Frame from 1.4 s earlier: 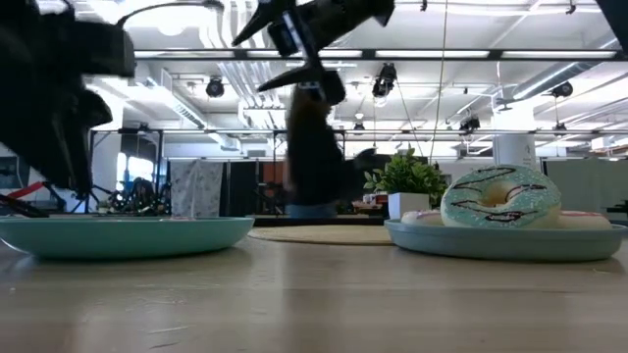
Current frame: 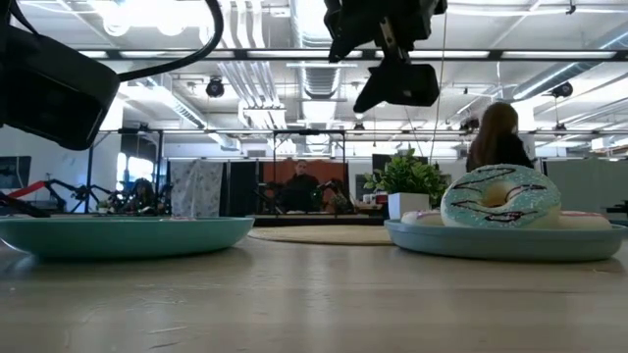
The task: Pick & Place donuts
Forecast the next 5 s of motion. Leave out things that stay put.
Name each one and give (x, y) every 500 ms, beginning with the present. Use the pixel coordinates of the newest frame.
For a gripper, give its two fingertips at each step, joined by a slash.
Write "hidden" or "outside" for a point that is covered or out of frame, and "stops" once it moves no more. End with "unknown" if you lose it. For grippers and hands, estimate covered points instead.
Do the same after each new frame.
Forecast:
pale frosted donut: hidden (0, 255) (77, 207) (81, 220) (84, 230) stops
robot's left gripper: outside outside (72, 204)/(72, 204) (59, 225)/(70, 219) (103, 121)/(111, 106) (236, 39)/(235, 14) (193, 50)/(190, 32) (157, 76)/(151, 60) (153, 103)/(148, 89) (144, 89)/(136, 72) (153, 99)/(148, 85)
robot's right gripper: (339, 65)/(360, 109) (339, 63)/(362, 107) (336, 64)/(360, 106) (327, 54)/(353, 99) (343, 27)/(359, 77) outside outside (508, 16)/(484, 64) (542, 139)/(520, 174) (556, 170)/(534, 200) (557, 171)/(535, 200)

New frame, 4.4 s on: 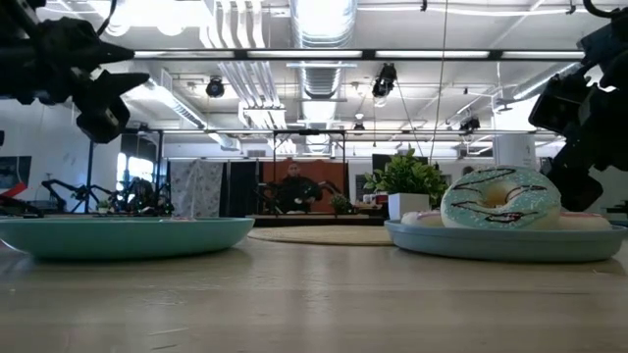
robot's left gripper: (145, 88)/(136, 72) (153, 99)/(148, 85) (152, 97)/(146, 83) (159, 102)/(152, 92) stops
robot's right gripper: (556, 170)/(534, 200) (556, 171)/(535, 200) (556, 171)/(535, 200) (556, 171)/(535, 200) (556, 171)/(535, 200) (556, 171)/(535, 200) (556, 171)/(535, 200) (532, 113)/(502, 137) (507, 89)/(487, 108) (515, 76)/(491, 92) (514, 79)/(490, 94)

